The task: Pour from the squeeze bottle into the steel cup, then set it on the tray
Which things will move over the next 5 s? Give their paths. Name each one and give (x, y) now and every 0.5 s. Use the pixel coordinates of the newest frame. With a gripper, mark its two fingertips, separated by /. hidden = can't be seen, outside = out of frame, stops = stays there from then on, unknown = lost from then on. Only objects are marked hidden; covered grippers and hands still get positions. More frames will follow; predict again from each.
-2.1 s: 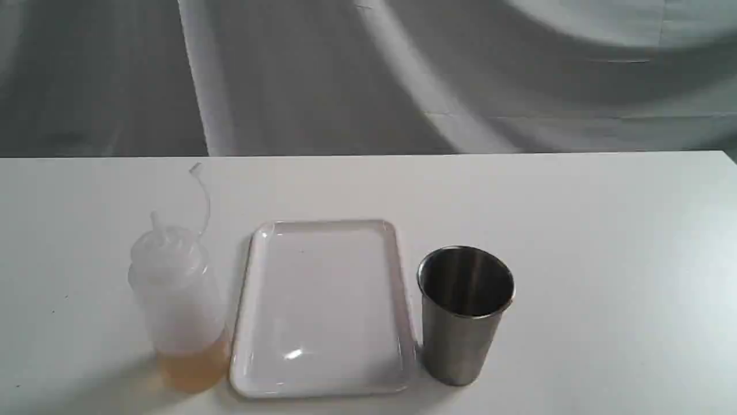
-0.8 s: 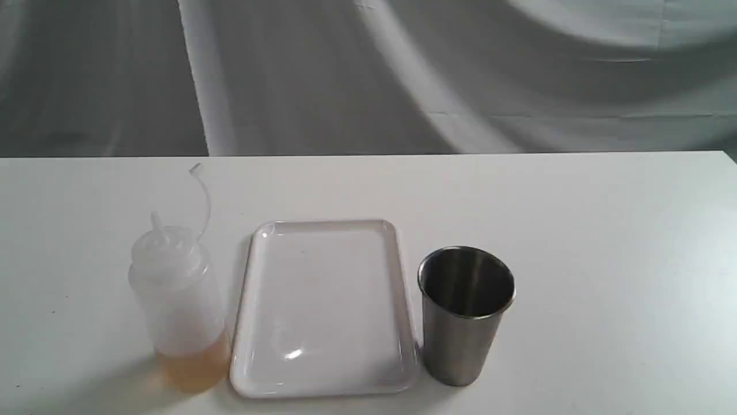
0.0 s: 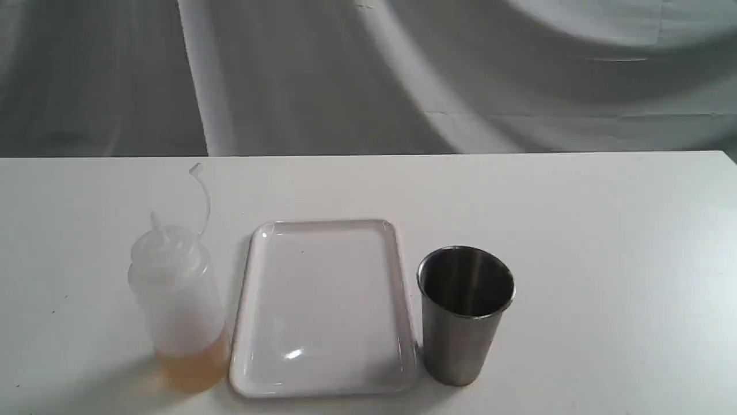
robot's right gripper: outside (307, 102)/(307, 102) (233, 247)/(233, 247) (212, 275)/(212, 275) (169, 185)/(169, 185) (221, 252)/(221, 252) (231, 309)/(231, 309) (211, 330)/(252, 293) (184, 350)/(251, 288) stops

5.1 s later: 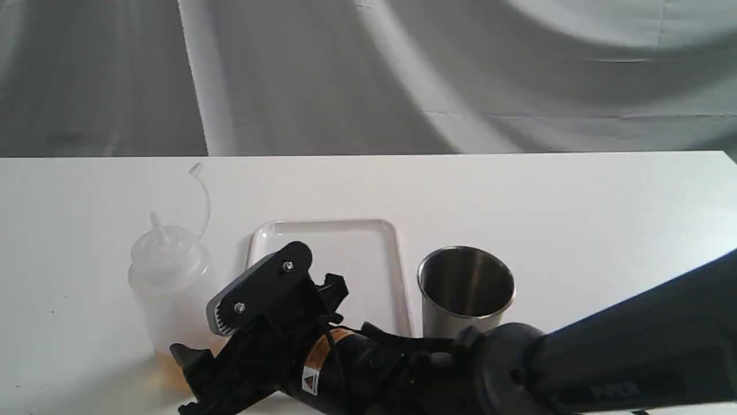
translucent squeeze bottle with amber liquid: (180, 307) (180, 307) (180, 307) (180, 307) (180, 307) (180, 307) (184, 300) (190, 288) (221, 194) (384, 201) (547, 208)
robot's right gripper: (182, 352)/(251, 294) (158, 344)/(231, 281) (152, 347)/(224, 286) (144, 337)/(216, 277) (144, 333)/(215, 275) (135, 325)/(205, 272) (145, 326)/(202, 283) (152, 312)/(209, 263) (173, 227)/(235, 179) (402, 109)/(459, 55) (575, 168)/(633, 101)

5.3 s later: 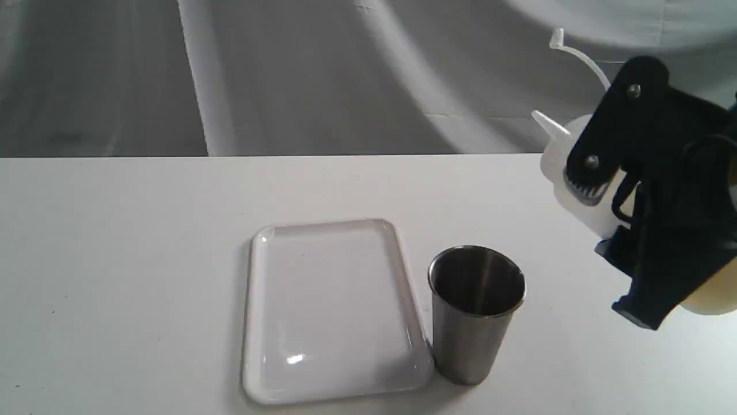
translucent squeeze bottle with amber liquid: (645, 212) (643, 222) (641, 232) (638, 227) (634, 210) (630, 194) (624, 179) (600, 171) (604, 156) (605, 150) (606, 149)
robot's right gripper: (613, 250)/(657, 177) (622, 268)/(649, 191) (623, 276)/(630, 200) (628, 264)/(622, 189) (627, 260)/(609, 190) (631, 224)/(602, 160) (630, 206)/(596, 144) (605, 198)/(567, 139) (610, 182)/(568, 125) (611, 173)/(568, 118) (613, 172)/(569, 117)

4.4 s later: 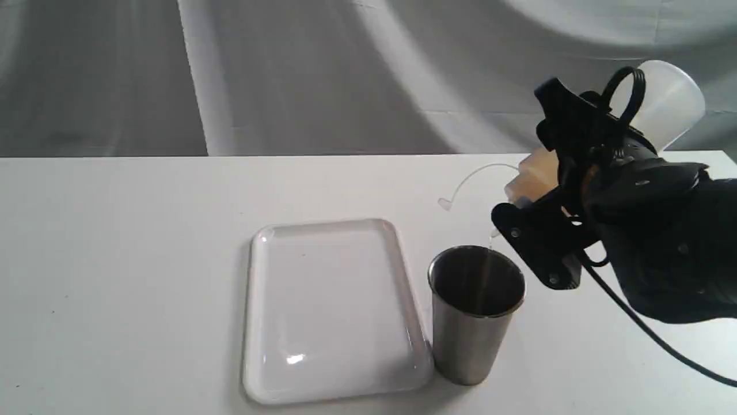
translucent squeeze bottle with amber liquid: (605, 150) (606, 149) (606, 149) (608, 172) (604, 204) (590, 201) (582, 162) (533, 147) (481, 129) (395, 84) (323, 144)
robot's right gripper: (611, 174)/(568, 118) (613, 172)/(569, 117) (613, 172)/(569, 117) (603, 203)/(582, 137) (586, 236)/(586, 167) (550, 223)/(575, 155) (549, 185)/(614, 137) (496, 177)/(564, 142) (438, 142)/(504, 104) (349, 88)/(410, 56) (277, 157)/(328, 130)

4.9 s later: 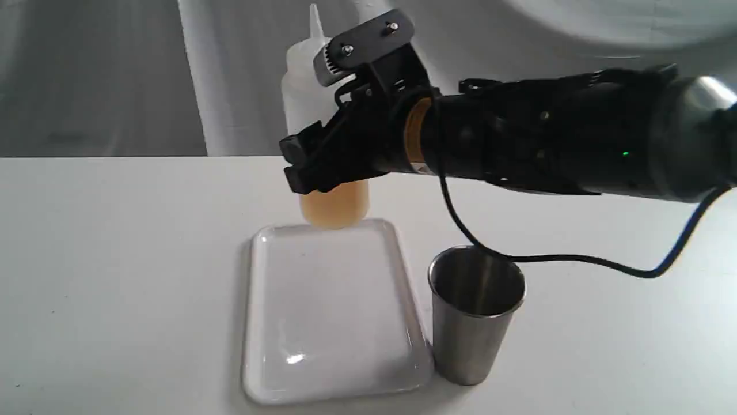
translucent squeeze bottle with amber liquid: (326, 130) (312, 199) (311, 218) (309, 237) (307, 245) stops
robot's right gripper: (284, 147)/(336, 118) (275, 214)/(321, 188) (268, 245)/(311, 215) (273, 246)/(316, 218) (275, 259)/(315, 226) (274, 259)/(315, 226) (269, 264)/(320, 224) (265, 239)/(325, 200) (273, 180)/(339, 142) (269, 109)/(344, 71) outside

